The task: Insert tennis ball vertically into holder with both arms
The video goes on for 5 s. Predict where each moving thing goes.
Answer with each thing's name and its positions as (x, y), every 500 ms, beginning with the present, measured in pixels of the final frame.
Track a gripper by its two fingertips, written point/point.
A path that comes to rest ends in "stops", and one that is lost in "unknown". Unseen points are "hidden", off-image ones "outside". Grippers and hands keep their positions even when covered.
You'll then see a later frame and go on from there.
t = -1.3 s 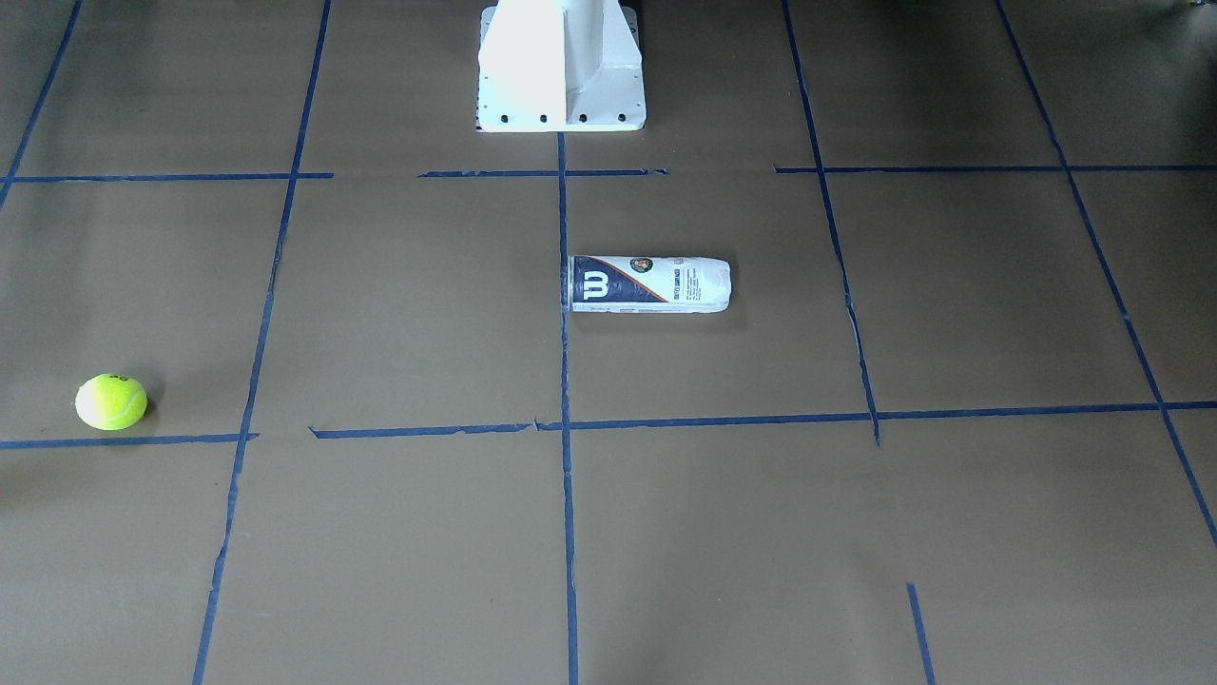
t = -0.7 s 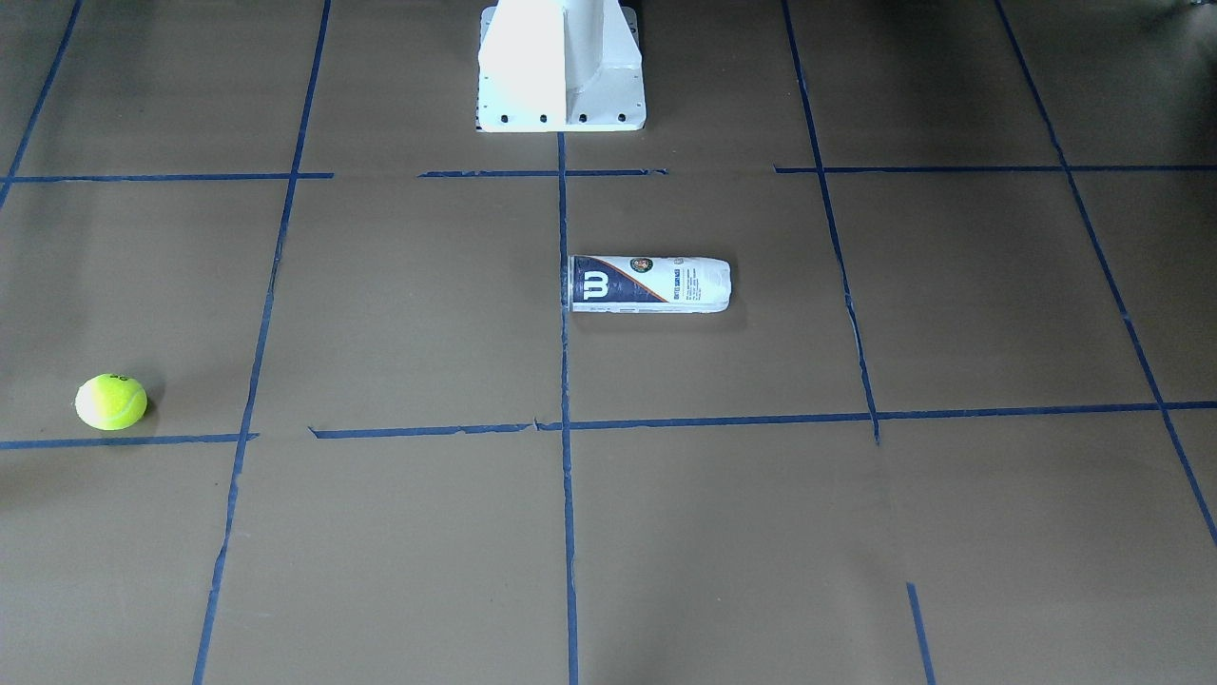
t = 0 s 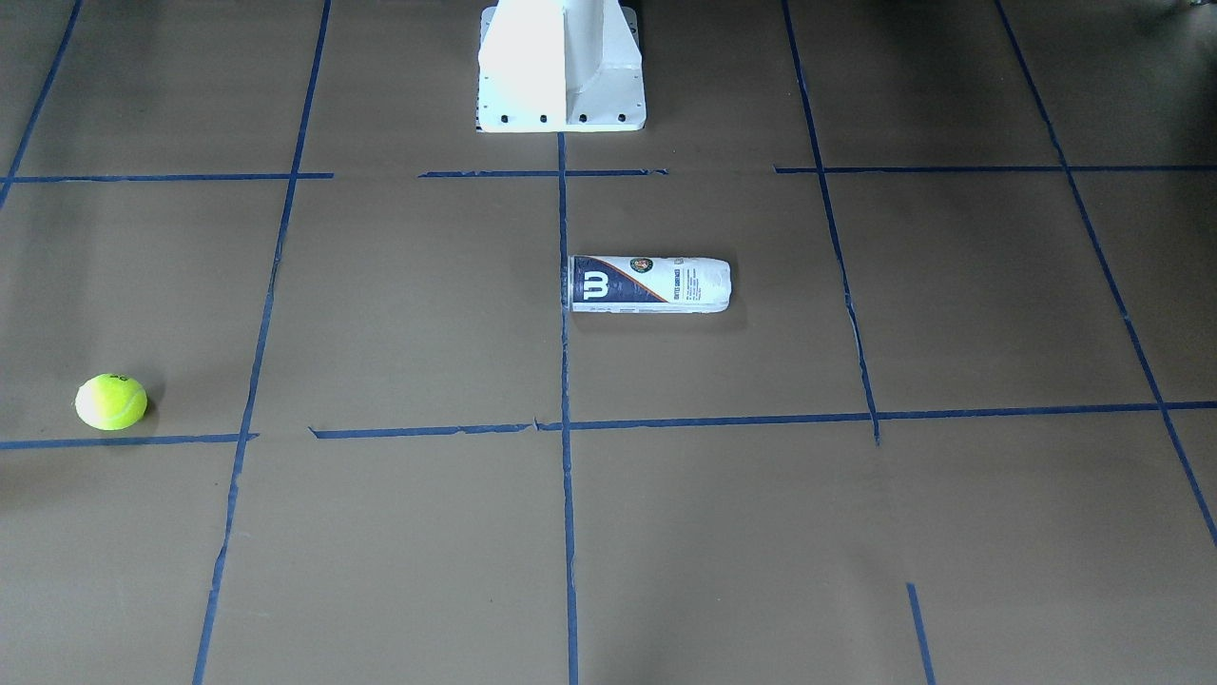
robot's left gripper: outside outside/(1209, 302) (1062, 377)/(987, 319) (805, 361)/(755, 297) (656, 312)/(624, 253) (615, 288)/(602, 235) (601, 289)/(595, 239) (595, 297)/(589, 248) (596, 302)/(588, 254) (590, 310)/(582, 263) (589, 311)/(581, 268)

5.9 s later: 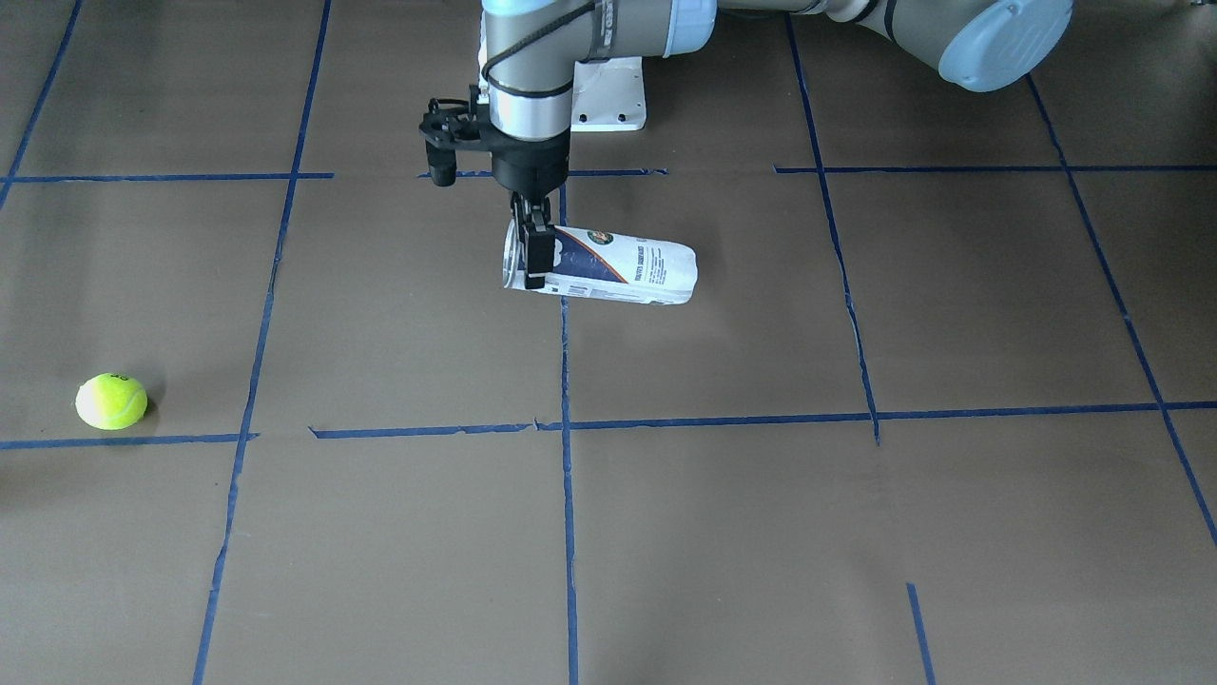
white tennis ball can: (599, 264) (563, 247) (526, 229) (490, 212) (536, 269) (561, 296) (571, 303) (581, 310) stops
robot's left gripper: (538, 290)/(529, 250) (473, 257)/(454, 212) (418, 216)/(394, 165) (470, 205)/(438, 148) (547, 285)/(509, 228) (585, 321)/(547, 267) stops
robot's right gripper: outside outside outside outside outside outside outside outside outside (24, 332)/outside (75, 346)/outside

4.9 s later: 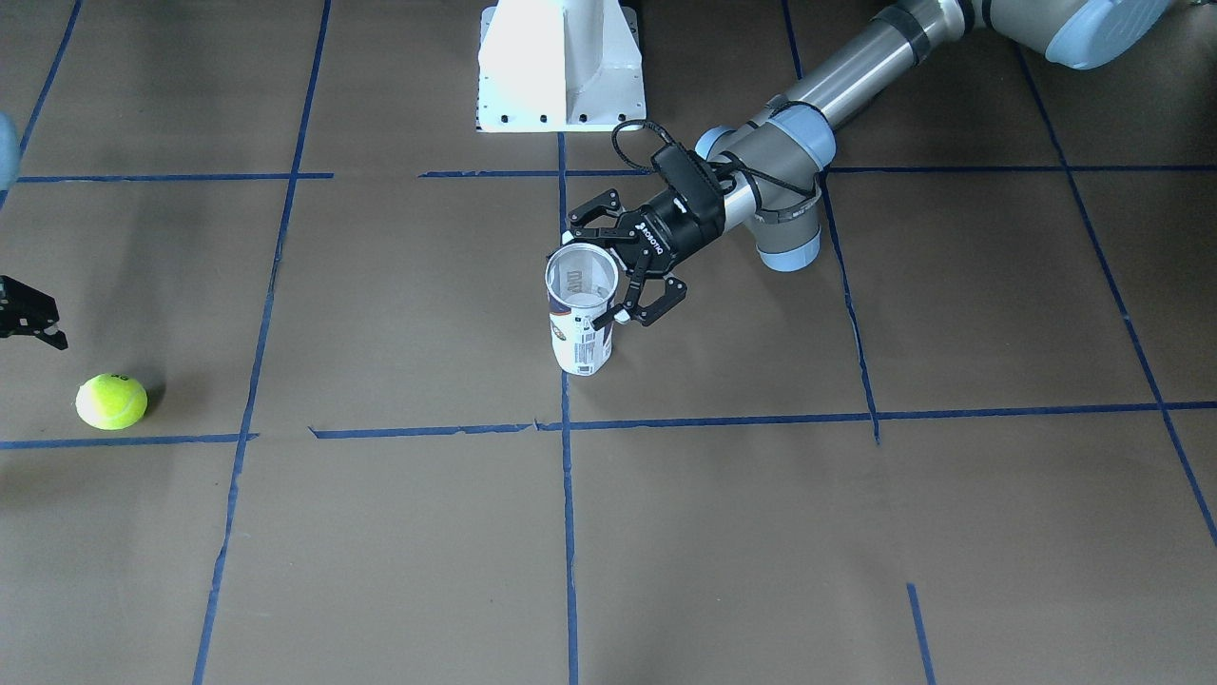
yellow tennis ball: (110, 401) (110, 401) (111, 401) (113, 401) (120, 400) (142, 396) (227, 360) (357, 307) (493, 266) (595, 236) (585, 245)
robot's right gripper: (64, 341)/outside (105, 362)/(26, 400) (128, 368)/(52, 404) (146, 373)/(74, 409) (141, 390)/(88, 417) (162, 390)/(107, 413) (246, 375)/(186, 389) (404, 293)/(339, 301) (581, 241)/(514, 242) (629, 244)/(567, 242) (614, 254)/(554, 251)

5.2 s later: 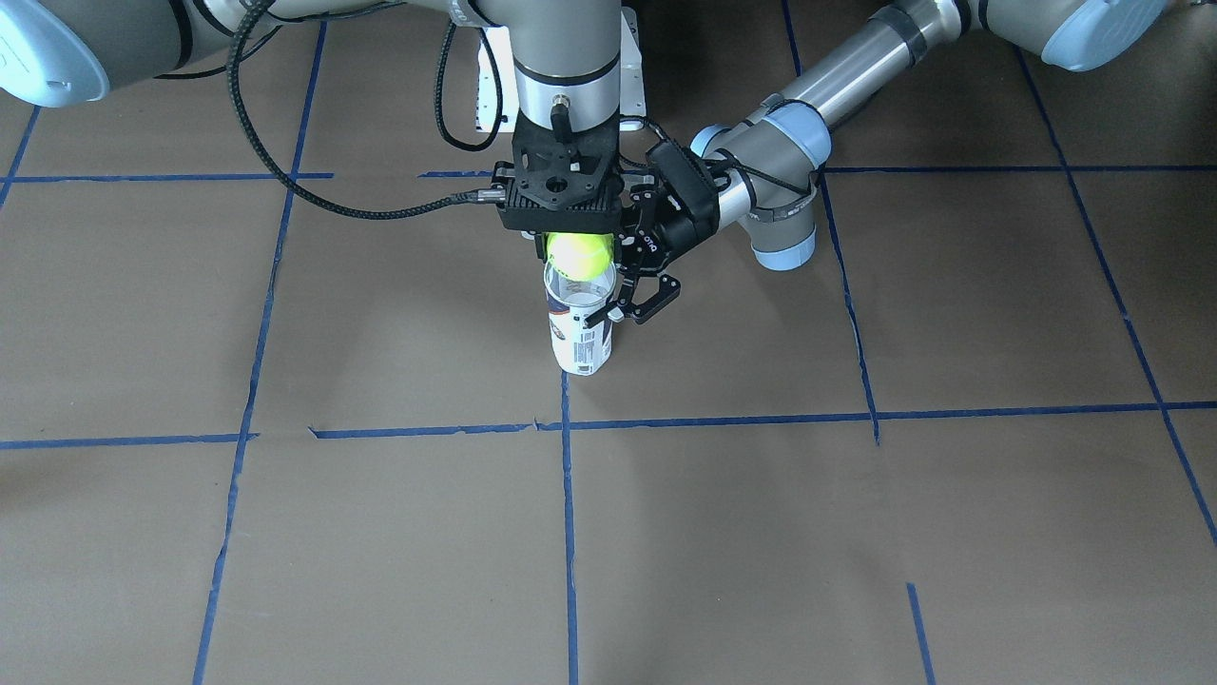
robot's left gripper: (583, 324)/(541, 263) (583, 323)/(541, 262) (582, 323)/(541, 263) (593, 330)/(551, 271) (602, 335)/(561, 278) stops
robot's right gripper: (614, 254)/(548, 251) (624, 249)/(536, 245) (578, 270)/(487, 270) (452, 312)/(354, 320) (292, 356)/(188, 377) (112, 385)/(3, 418) outside outside outside outside outside

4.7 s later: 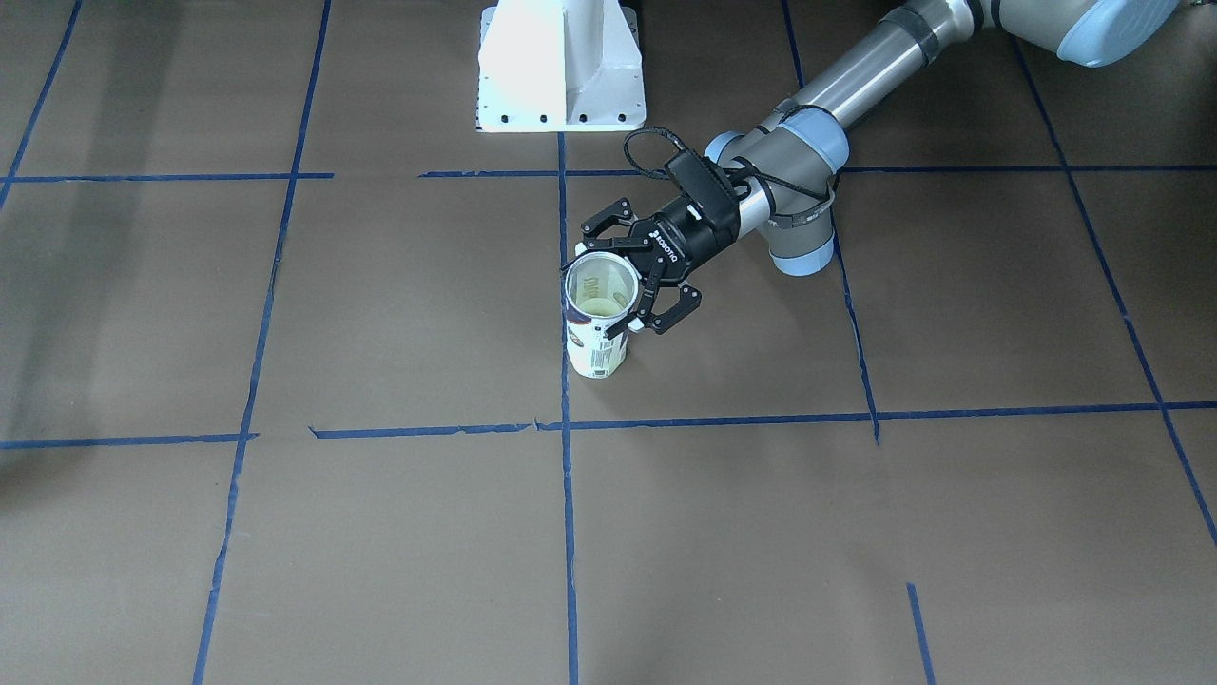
yellow tennis ball: hidden hidden hidden (76, 448) (293, 319) (475, 228) (566, 235) (591, 256) (595, 284) (597, 306) (599, 315)
robot's right gripper: outside outside outside (97, 418)/(29, 440) (326, 268)/(261, 281) (540, 222)/(477, 227) (617, 231)/(555, 234) (622, 246)/(563, 249) (625, 247)/(561, 250) (637, 239)/(550, 244) (586, 265)/(495, 274)

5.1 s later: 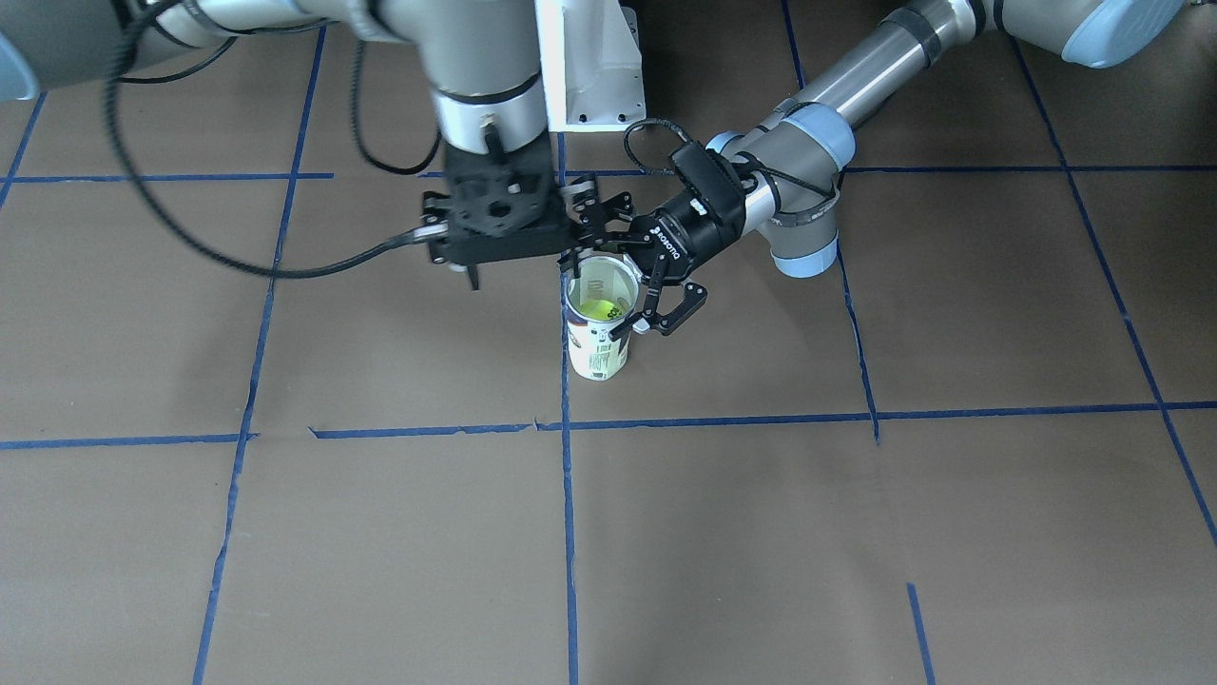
robot's left gripper: (606, 337)/(560, 273) (612, 321)/(559, 251) (653, 367)/(583, 301) (821, 463)/(728, 401) (1010, 505)/(902, 458) (1192, 467)/(1084, 432) outside/(1192, 366) outside outside outside outside
robot's right gripper: (571, 270)/(480, 280) (375, 326)/(272, 349) (75, 367)/outside outside outside outside outside outside outside outside outside

